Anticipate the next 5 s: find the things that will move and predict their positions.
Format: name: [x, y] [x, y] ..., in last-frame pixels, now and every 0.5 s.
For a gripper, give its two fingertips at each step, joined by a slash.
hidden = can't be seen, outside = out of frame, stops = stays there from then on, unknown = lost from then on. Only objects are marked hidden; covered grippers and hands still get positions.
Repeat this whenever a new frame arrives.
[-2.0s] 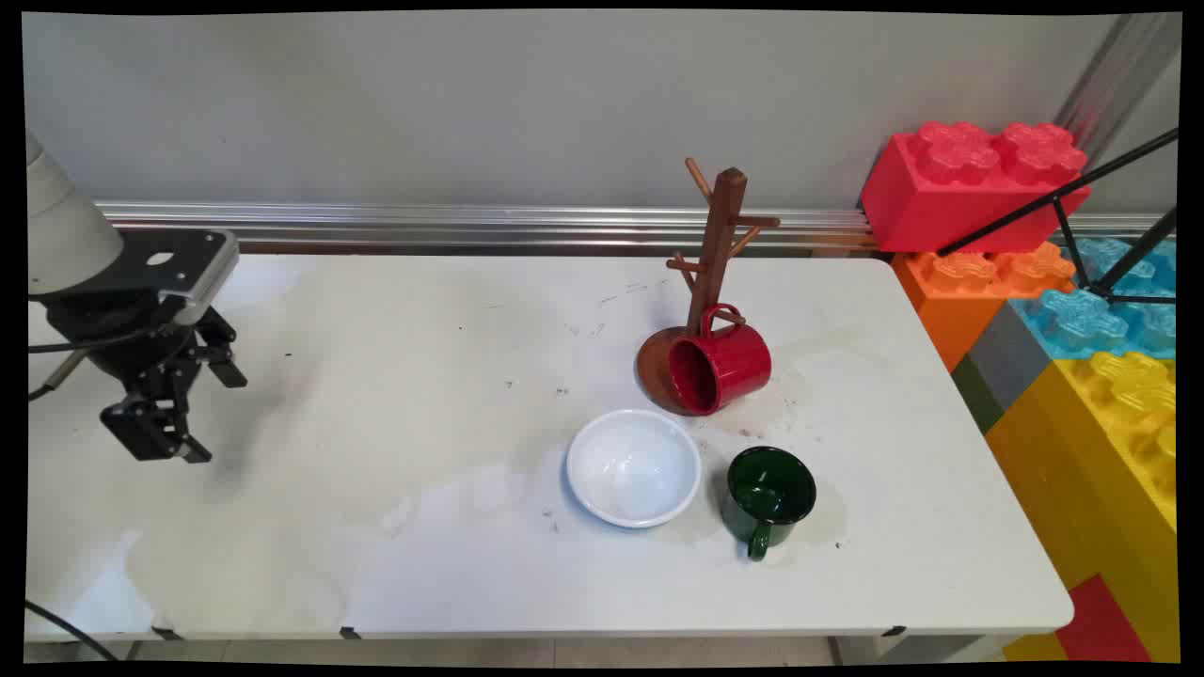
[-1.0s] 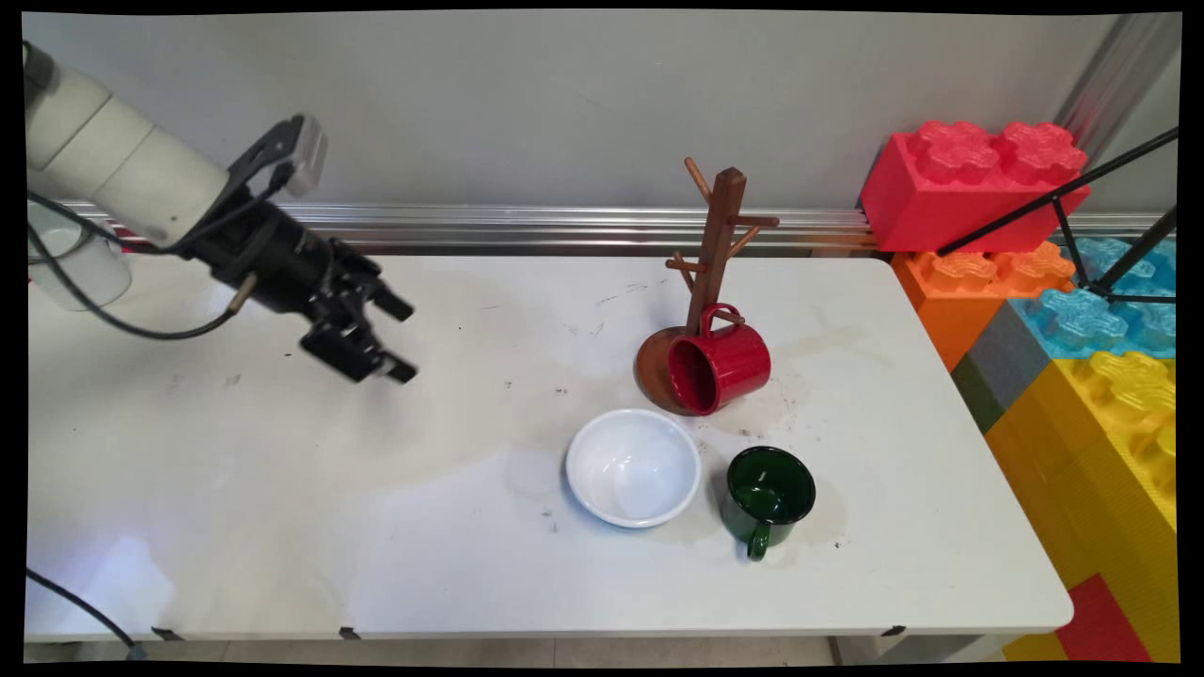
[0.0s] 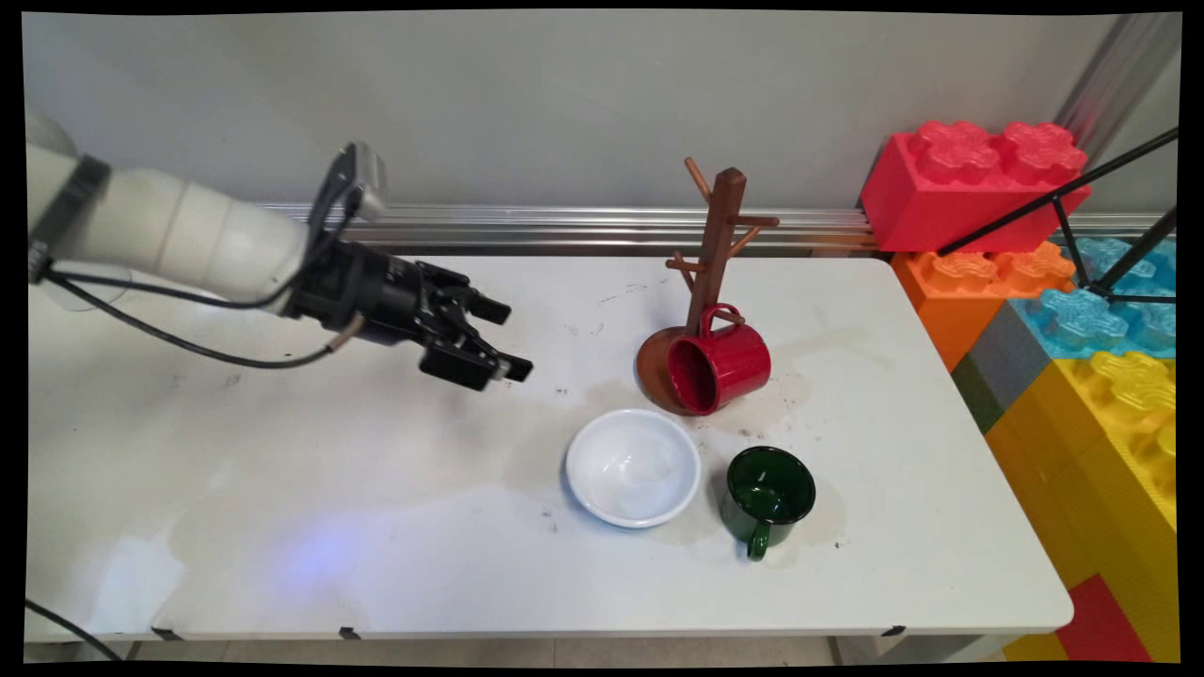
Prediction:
black robot gripper: [529, 370]/[508, 314] [582, 403]/[551, 351] [615, 404]/[574, 361] [653, 400]/[607, 361] [685, 391]/[638, 355] [718, 387]/[671, 357] [743, 384]/[692, 357] [759, 383]/[710, 357] [769, 378]/[720, 355] [759, 374]/[733, 364] [749, 372]/[736, 369]

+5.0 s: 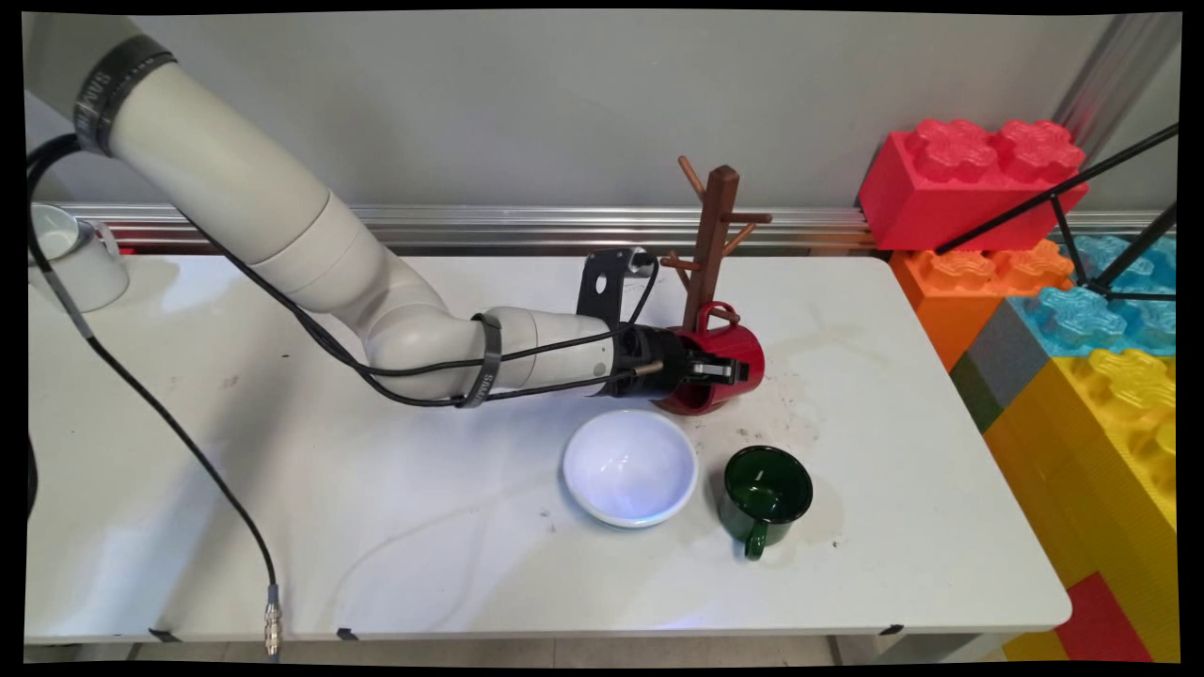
red mug: [715, 365] [723, 360] [740, 360] [766, 366] [787, 367] [779, 338] [766, 310] [705, 290] [615, 292] [551, 283] [525, 293]
black robot gripper: [749, 372]/[736, 369] [756, 366]/[743, 363] [775, 367]/[761, 364] [802, 374]/[788, 371] [825, 377]/[810, 373] [816, 354]/[801, 352] [803, 331]/[788, 329] [739, 315]/[729, 313] [645, 322]/[640, 316] [569, 321]/[568, 313] [530, 335]/[532, 325]

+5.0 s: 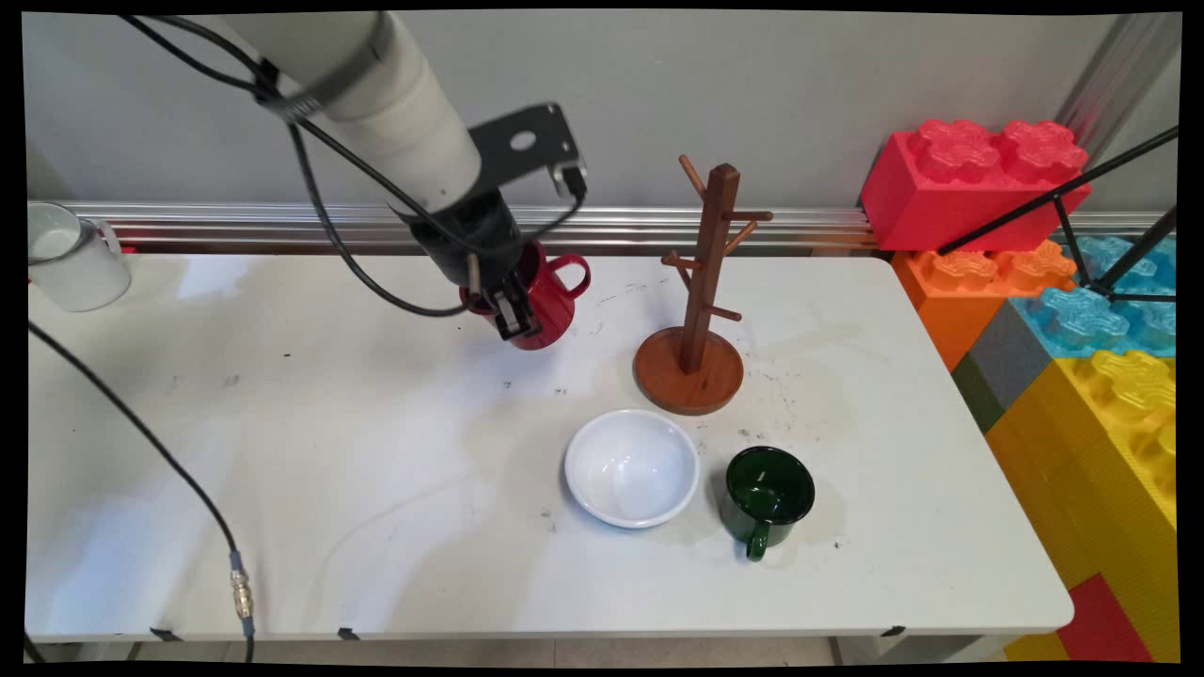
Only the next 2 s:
red mug: [525, 293] [527, 328] [528, 356] [535, 373] [540, 382]
black robot gripper: [530, 335]/[532, 325] [529, 372]/[530, 360] [530, 395]/[531, 384] [535, 410]/[537, 398] [538, 418]/[540, 406]

